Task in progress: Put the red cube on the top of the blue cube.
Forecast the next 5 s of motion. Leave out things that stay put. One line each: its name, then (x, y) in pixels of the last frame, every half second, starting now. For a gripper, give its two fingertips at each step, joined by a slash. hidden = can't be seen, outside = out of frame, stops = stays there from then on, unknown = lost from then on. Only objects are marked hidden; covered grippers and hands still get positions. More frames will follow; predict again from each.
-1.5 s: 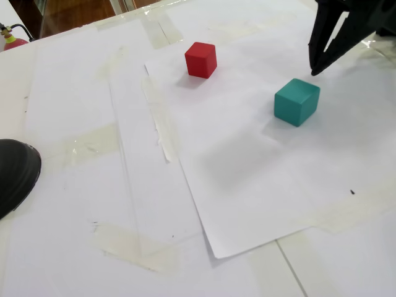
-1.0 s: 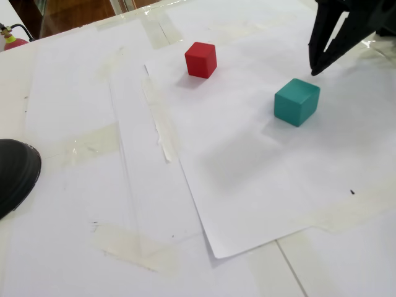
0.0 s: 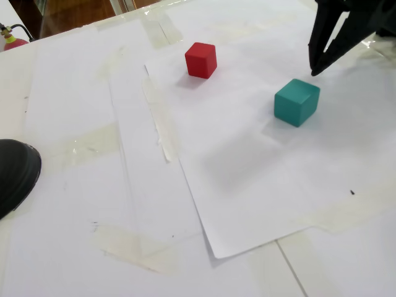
black robot gripper: (312, 71)/(314, 75) (308, 68)/(309, 71) (303, 64)/(305, 68) (285, 24)/(286, 28) (249, 2)/(251, 4) (219, 9)/(221, 10) (203, 21)/(205, 22) (208, 22)/(210, 24) (207, 24)/(214, 27) (184, 28)/(212, 35) (172, 36)/(219, 52)

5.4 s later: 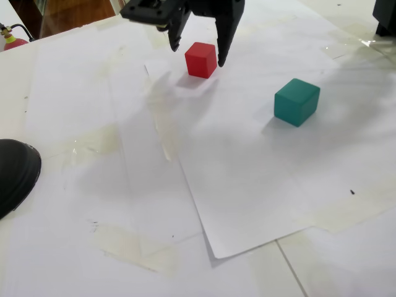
red cube: (201, 60) (201, 60) (201, 60) (204, 61) (212, 56) (241, 35) (271, 14) (308, 20) (305, 38) (303, 61) (302, 72)
black robot gripper: (174, 51)/(221, 66) (179, 58)/(221, 70) (185, 65)/(220, 74) (191, 66)/(220, 74) (199, 61)/(225, 69) (226, 37)/(255, 45) (254, 12)/(285, 22) (288, 18)/(325, 30) (283, 37)/(320, 52) (281, 58)/(317, 75) (280, 68)/(315, 86)

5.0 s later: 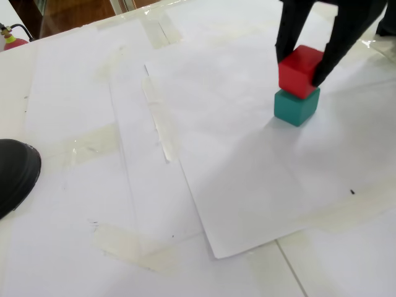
red cube: (302, 72) (300, 77) (301, 77) (301, 77) (301, 77) (301, 77) (301, 77) (301, 77) (301, 93) (301, 109) (301, 123)
teal blue cube: (297, 102) (297, 102) (297, 102) (297, 102) (297, 102) (297, 102) (297, 102) (297, 102) (279, 76) (261, 49) (247, 28)
black robot gripper: (280, 68)/(315, 86) (278, 73)/(312, 91) (276, 75)/(314, 92) (270, 69)/(326, 97) (264, 51)/(337, 100) (280, 19)/(359, 69) (322, 0)/(361, 3) outside outside outside (360, 7)/(363, 11)

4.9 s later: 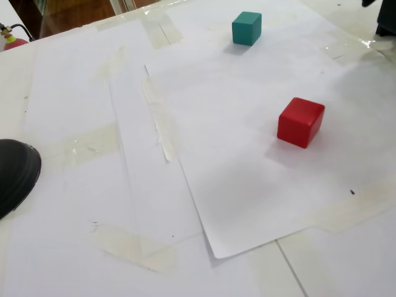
red cube: (301, 123) (301, 123) (301, 123) (301, 123) (301, 123) (301, 123) (301, 123) (305, 124) (318, 123) (323, 92) (304, 40)
black robot gripper: (361, 2)/(364, 6) (352, 26)/(356, 31) (343, 49)/(347, 55) (329, 70)/(338, 77) (295, 82)/(331, 93) (269, 98)/(334, 122) (272, 111)/(337, 136) (282, 127)/(332, 144) (296, 129)/(332, 140) (304, 102)/(340, 109) (284, 50)/(321, 56)

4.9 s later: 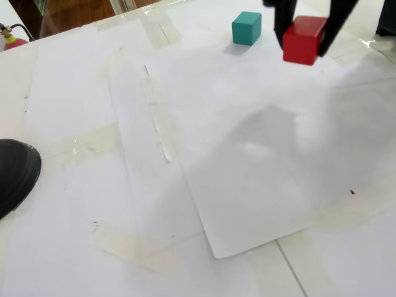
red cube: (304, 40) hidden hidden (242, 0) (244, 1) (244, 4) stops
black robot gripper: (284, 50)/(321, 56) outside outside outside (231, 4)/(256, 10) (230, 9)/(255, 15) (230, 11)/(255, 18) (230, 12)/(256, 19) (226, 7)/(264, 18) (222, 0)/(277, 16) outside

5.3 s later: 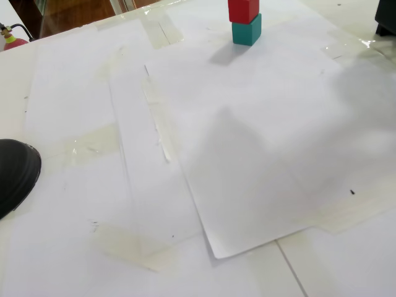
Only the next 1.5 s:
black robot gripper: outside (306, 33)/(308, 38) (305, 49)/(307, 53) (305, 64)/(306, 68)

